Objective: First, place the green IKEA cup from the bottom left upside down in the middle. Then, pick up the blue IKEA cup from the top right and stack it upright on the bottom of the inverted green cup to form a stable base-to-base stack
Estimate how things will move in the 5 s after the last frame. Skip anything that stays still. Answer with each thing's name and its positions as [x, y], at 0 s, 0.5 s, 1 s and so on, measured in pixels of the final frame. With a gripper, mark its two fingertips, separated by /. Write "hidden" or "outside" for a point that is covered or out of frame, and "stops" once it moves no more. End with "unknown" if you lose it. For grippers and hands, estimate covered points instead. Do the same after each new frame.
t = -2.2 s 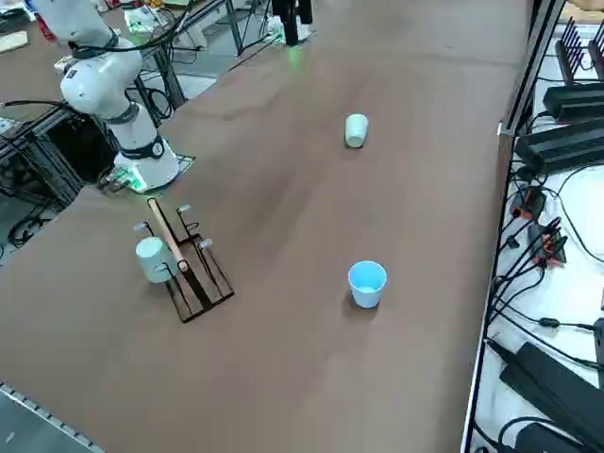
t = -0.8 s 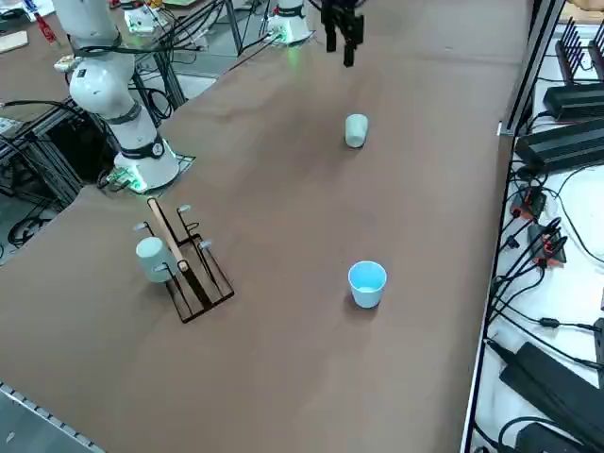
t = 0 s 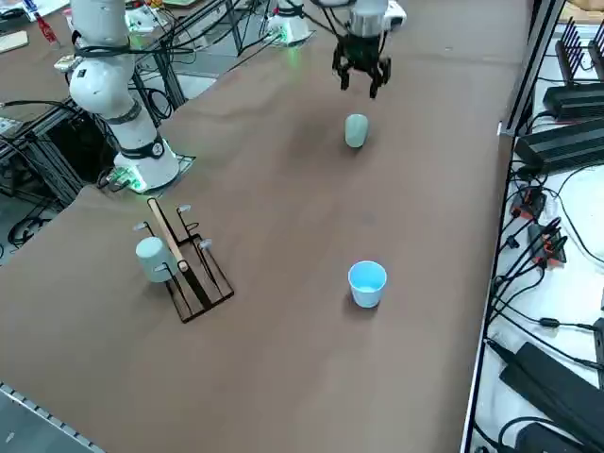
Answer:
gripper: [373, 96]/[344, 88] [374, 124]/[345, 118] [373, 127]/[345, 124] [371, 136]/[343, 133] [370, 136]/[342, 133] [371, 136]/[344, 133] [370, 136]/[343, 134] [369, 138]/[341, 136] [368, 141]/[342, 139] [367, 141]/[343, 139] [371, 144]/[346, 142]

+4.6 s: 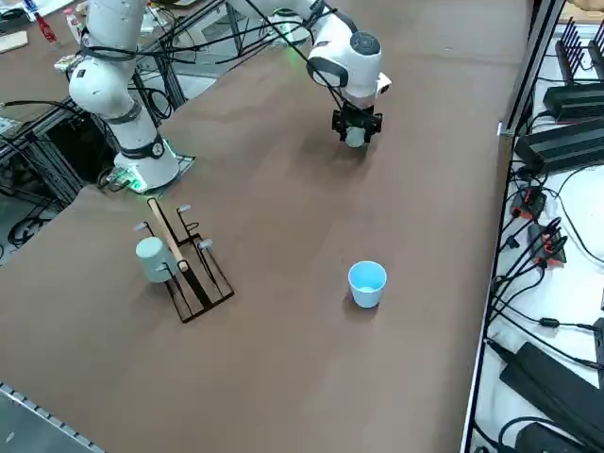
pale green cup: [356, 130] [353, 141] [346, 153] [327, 169] [307, 185] [301, 192] [300, 196] [299, 199] [300, 200] [303, 200] [306, 199]
gripper: [367, 141]/[343, 139] [372, 145]/[346, 143] [358, 170]/[329, 164] [338, 192]/[308, 180] [308, 197]/[286, 181] [299, 200]/[282, 187] [299, 205]/[282, 193] [299, 202]/[284, 189] [302, 203]/[284, 188] [309, 199]/[291, 185] [317, 178]/[298, 165]

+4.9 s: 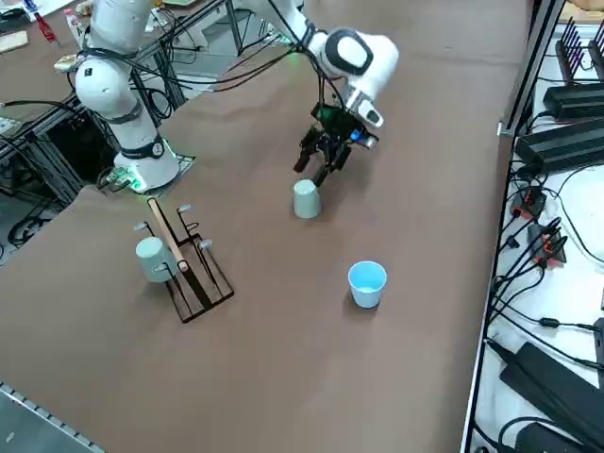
blue cup: [367, 284] [367, 284] [367, 284] [367, 284] [367, 284] [367, 284] [367, 285] [370, 275] [376, 256] [350, 203] [324, 151]
gripper: [316, 184]/[297, 171] [324, 160]/[307, 149] [333, 172]/[322, 151] [342, 216]/[337, 187] [364, 255]/[357, 225] [375, 270]/[367, 243] [366, 281]/[360, 258] [364, 273]/[362, 269] [368, 238]/[368, 237] [346, 169]/[345, 168] [321, 128]/[321, 127]

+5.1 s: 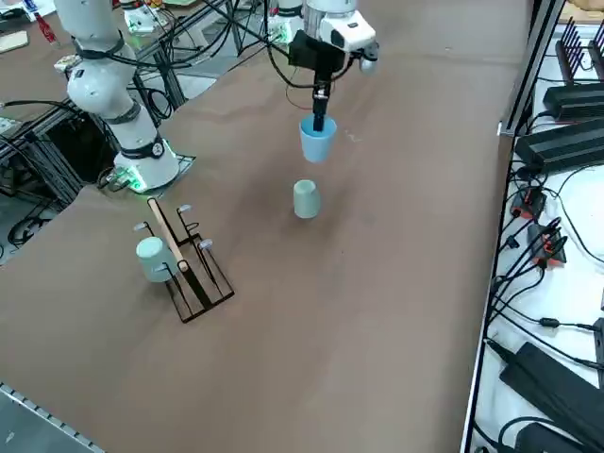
blue cup: [317, 138] [310, 153] [306, 162] [304, 165] [302, 168] stops
gripper: [317, 127]/[318, 126] [313, 147]/[313, 146] [309, 152]/[309, 152] [306, 157]/[306, 156] [305, 156]/[306, 156] [305, 158]/[305, 157] [305, 159]/[306, 158] [305, 161]/[305, 159] [302, 166]/[307, 151] [302, 165]/[309, 145] [308, 141]/[316, 122]

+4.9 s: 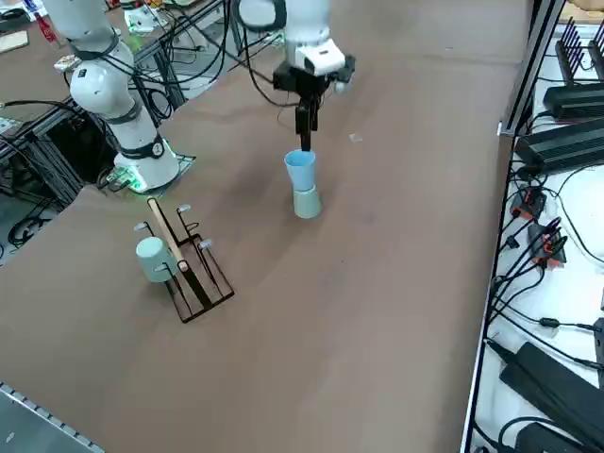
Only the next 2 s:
gripper: [306, 150]/[314, 130] [311, 118]/[319, 99] [308, 81]/[322, 61] [303, 50]/[319, 30] [306, 48]/[323, 27]

